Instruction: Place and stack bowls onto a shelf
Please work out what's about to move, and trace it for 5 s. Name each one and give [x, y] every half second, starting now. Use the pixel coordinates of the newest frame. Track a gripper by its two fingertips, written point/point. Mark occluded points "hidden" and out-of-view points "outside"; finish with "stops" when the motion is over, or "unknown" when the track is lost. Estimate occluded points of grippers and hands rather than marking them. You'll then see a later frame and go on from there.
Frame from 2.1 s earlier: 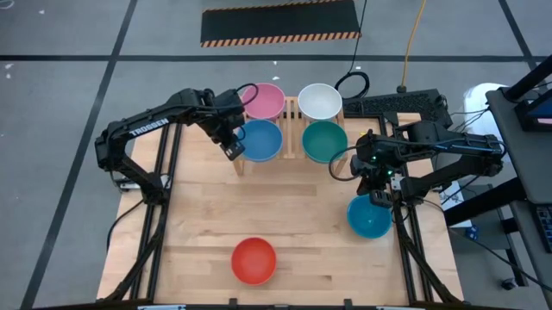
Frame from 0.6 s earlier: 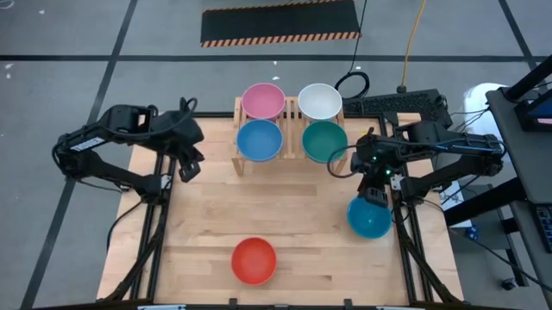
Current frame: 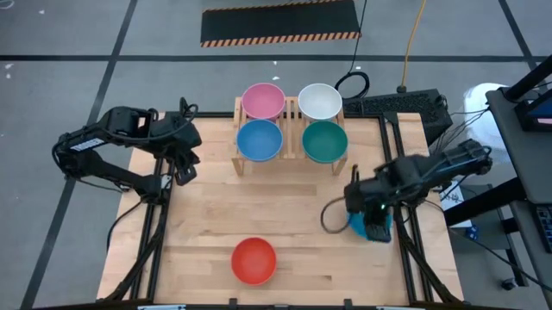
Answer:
teal bowl: [369, 216] [369, 216] [369, 216] [370, 216] [371, 215] [370, 215] [368, 212] [366, 210] [366, 210] [369, 208] [374, 193]
robot's right gripper: [365, 228]/[365, 222] [365, 234]/[365, 229] [366, 235]/[367, 230] [360, 238]/[360, 234] [358, 239]/[359, 234] [360, 234]/[360, 229] [360, 233]/[361, 228] [360, 233]/[360, 229] [361, 234]/[361, 233] [369, 228]/[369, 227] [376, 213]/[376, 212]

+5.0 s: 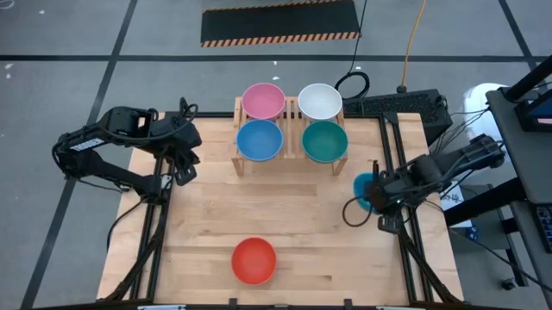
teal bowl: [374, 193] [367, 174] [355, 151] [339, 134] [329, 130] [329, 131] [329, 135] stops
robot's right gripper: [376, 213]/[376, 212] [375, 194]/[375, 193] [362, 178]/[362, 178] [347, 148]/[346, 148] [339, 151]/[338, 151] [339, 149]/[339, 148] [338, 152]/[338, 152] [341, 159]/[340, 159] stops

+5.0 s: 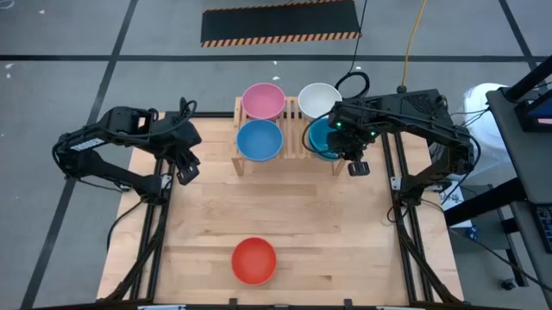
robot's right gripper: [339, 158]/[338, 156] [337, 159]/[336, 156] [336, 155]/[336, 153] [334, 154]/[334, 152] [333, 154]/[333, 152] [333, 154]/[332, 152] [332, 158]/[332, 156] [329, 158]/[328, 151] [330, 153]/[329, 148] [331, 156]/[331, 156] [333, 163]/[333, 163]

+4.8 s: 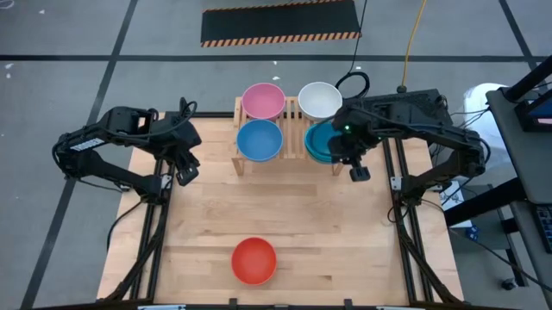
robot's left gripper: [199, 163]/[200, 165] [199, 163]/[200, 165] [199, 163]/[200, 165] [202, 170]/[202, 173] [212, 191]/[212, 193] [217, 198]/[217, 200] [226, 208]/[226, 213] [247, 223]/[248, 229] [248, 240]/[249, 245] [245, 237]/[247, 241] [250, 238]/[252, 242]
robot's right gripper: [332, 163]/[332, 163] [333, 162]/[333, 162] [351, 160]/[351, 160] [356, 159]/[356, 159] stops

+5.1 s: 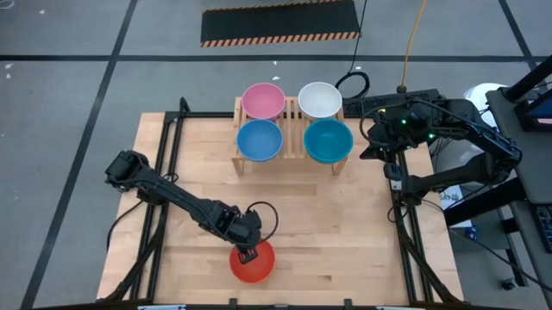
red bowl: [252, 259] [252, 259] [252, 259] [252, 261] [253, 262] [253, 262] [254, 264] [252, 266] [244, 262] [234, 239] [228, 195]
robot's left gripper: [250, 237]/[252, 241] [248, 237]/[250, 242] [242, 239]/[243, 243] [242, 240]/[242, 244] [242, 238]/[243, 242] [243, 241]/[244, 245] [245, 244]/[246, 249] [246, 243]/[247, 247] [245, 245]/[245, 246] [232, 224]/[232, 224] [218, 183]/[218, 183]

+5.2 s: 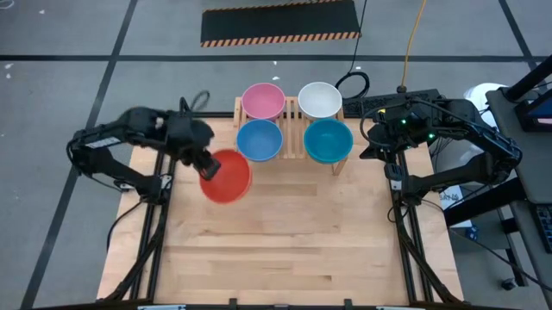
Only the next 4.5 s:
red bowl: [225, 177] [241, 144] [250, 130] [250, 129] [250, 134] [252, 136] [256, 136] stops
robot's left gripper: [214, 164]/[214, 164] [229, 133]/[229, 133] [237, 117]/[237, 117] [239, 123]/[239, 123] [236, 125]/[237, 126] [236, 124]/[237, 126] [243, 124]/[245, 125] stops

